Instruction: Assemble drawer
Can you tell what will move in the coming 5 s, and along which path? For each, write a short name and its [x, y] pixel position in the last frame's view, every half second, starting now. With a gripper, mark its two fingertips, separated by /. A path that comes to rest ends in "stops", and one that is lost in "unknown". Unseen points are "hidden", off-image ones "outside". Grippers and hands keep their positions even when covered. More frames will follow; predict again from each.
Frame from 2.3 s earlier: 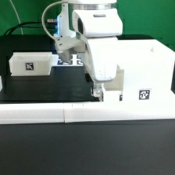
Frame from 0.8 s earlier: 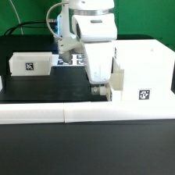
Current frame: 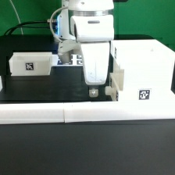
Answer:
gripper: [92, 94]/[89, 83] [85, 90]/[84, 82] [71, 79]/[76, 73] [67, 79]/[81, 73] [56, 65]/[79, 63] [51, 63]/[77, 62] [43, 53]/[68, 51] [41, 53]/[66, 51] [41, 56]/[65, 54] [40, 63]/[62, 61] [43, 64]/[61, 63]

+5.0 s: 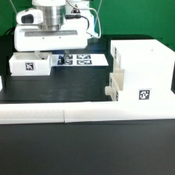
white drawer with knob: [31, 64] [34, 64] [39, 64] [49, 60] [60, 60] [67, 63] [72, 66] [78, 69] [80, 71] [84, 72] [88, 72]
gripper: [43, 64]/[61, 63] [52, 64]/[54, 64] [53, 64]/[54, 64] [65, 59]/[66, 58] [82, 60]/[83, 59] [78, 60]/[79, 60] [78, 63]/[79, 62] [73, 65]/[73, 64] [73, 66]/[73, 66] [72, 67]/[72, 66] [79, 67]/[79, 67]

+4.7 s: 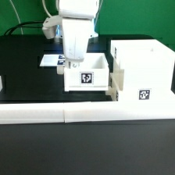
white drawer with knob: [85, 72] [90, 72] [94, 72] [95, 73] [99, 73] [101, 73] [104, 73] stops
gripper: [73, 67]/[73, 66] [78, 68]/[78, 67] [80, 67]/[80, 66] [81, 69]/[81, 68] [83, 69]/[83, 68] [90, 69]/[89, 69] [91, 69]/[91, 69] [91, 71]/[90, 67] [91, 66]/[88, 57] [71, 57]/[69, 48] [61, 66]/[60, 56]

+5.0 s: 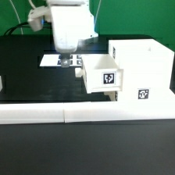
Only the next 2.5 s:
white drawer with knob: [105, 73] [105, 73] [114, 72] [121, 72] [128, 72] [135, 72]
gripper: [61, 66]/[60, 56] [65, 71]/[64, 60] [82, 73]/[82, 62] [97, 74]/[96, 62] [101, 74]/[100, 62] [82, 74]/[84, 62]

